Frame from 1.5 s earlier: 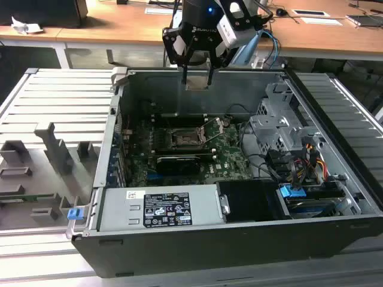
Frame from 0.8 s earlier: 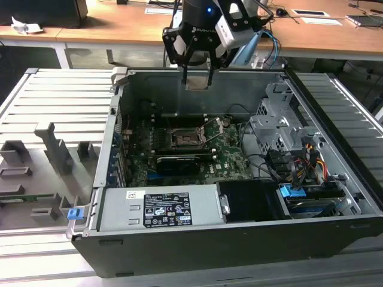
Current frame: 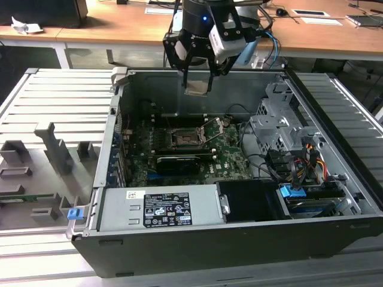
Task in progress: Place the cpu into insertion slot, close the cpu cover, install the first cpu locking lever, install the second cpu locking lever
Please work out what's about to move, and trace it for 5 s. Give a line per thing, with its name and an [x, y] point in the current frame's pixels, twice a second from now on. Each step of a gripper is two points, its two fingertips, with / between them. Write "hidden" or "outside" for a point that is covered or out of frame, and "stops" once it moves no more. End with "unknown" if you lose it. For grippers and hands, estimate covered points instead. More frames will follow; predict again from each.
silver square CPU: [196, 88] [197, 89] [197, 90] [197, 91] [197, 91] [197, 92] [197, 93] [197, 93] [197, 94] stops
gripper: [207, 91]/[186, 88] [207, 93]/[187, 89] [208, 94]/[187, 89] [208, 94]/[188, 90] [208, 95]/[188, 90] [208, 96]/[189, 90] [208, 97]/[190, 90] [209, 98]/[190, 90] [209, 99]/[192, 91] [208, 101]/[193, 92] [208, 104]/[194, 94]

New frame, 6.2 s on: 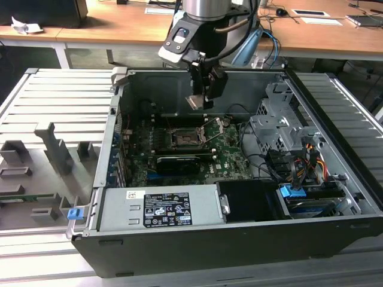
silver square CPU: [198, 101] [199, 103] [199, 104] [199, 105] [199, 108] [199, 109] [199, 109] [198, 111] [198, 113] stops
gripper: [206, 110]/[198, 98] [206, 111]/[199, 99] [205, 113]/[200, 100] [204, 115]/[201, 102] [203, 118]/[201, 105] [203, 119]/[201, 106] [203, 119]/[201, 106] [203, 120]/[200, 107] [202, 123]/[200, 109] [202, 125]/[199, 112] [202, 126]/[199, 113]

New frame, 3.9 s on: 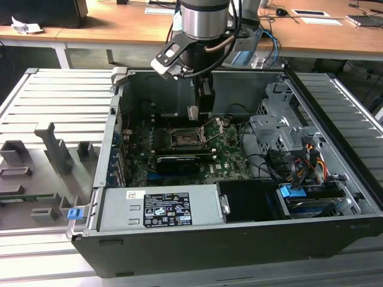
silver square CPU: [198, 113] [198, 114] [197, 116] [197, 117] [197, 118] [197, 119] [197, 120] [196, 121] [196, 122] [195, 124] [194, 125]
gripper: [203, 122]/[200, 109] [202, 124]/[199, 111] [202, 125]/[199, 112] [202, 126]/[199, 113] [202, 127]/[199, 114] [201, 128]/[199, 115] [201, 129]/[198, 116] [201, 129]/[198, 116] [201, 130]/[198, 117] [201, 131]/[198, 118] [198, 135]/[195, 122]

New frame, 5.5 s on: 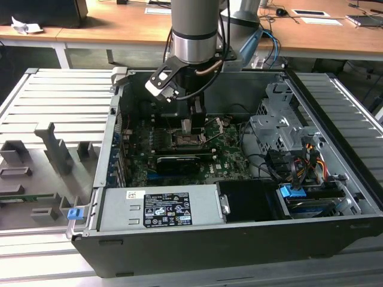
silver square CPU: [191, 127] [190, 128] [190, 129] [190, 129] [189, 130] [188, 131] [188, 132] stops
gripper: [195, 135]/[193, 122] [195, 136]/[193, 123] [195, 138]/[192, 125] [194, 138]/[192, 125] [193, 139]/[190, 127] [192, 140]/[190, 127] [192, 140]/[190, 128] [191, 141]/[189, 128] stops

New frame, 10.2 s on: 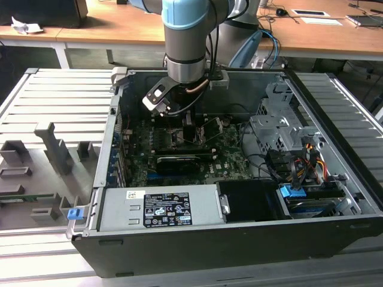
gripper: [188, 145]/[187, 131] [188, 144]/[187, 129] [188, 141]/[187, 130] [188, 137]/[188, 134] [188, 135]/[188, 135] [188, 135]/[188, 135] [188, 135]/[188, 135] [188, 134]/[188, 134] [191, 134]/[191, 134] stops

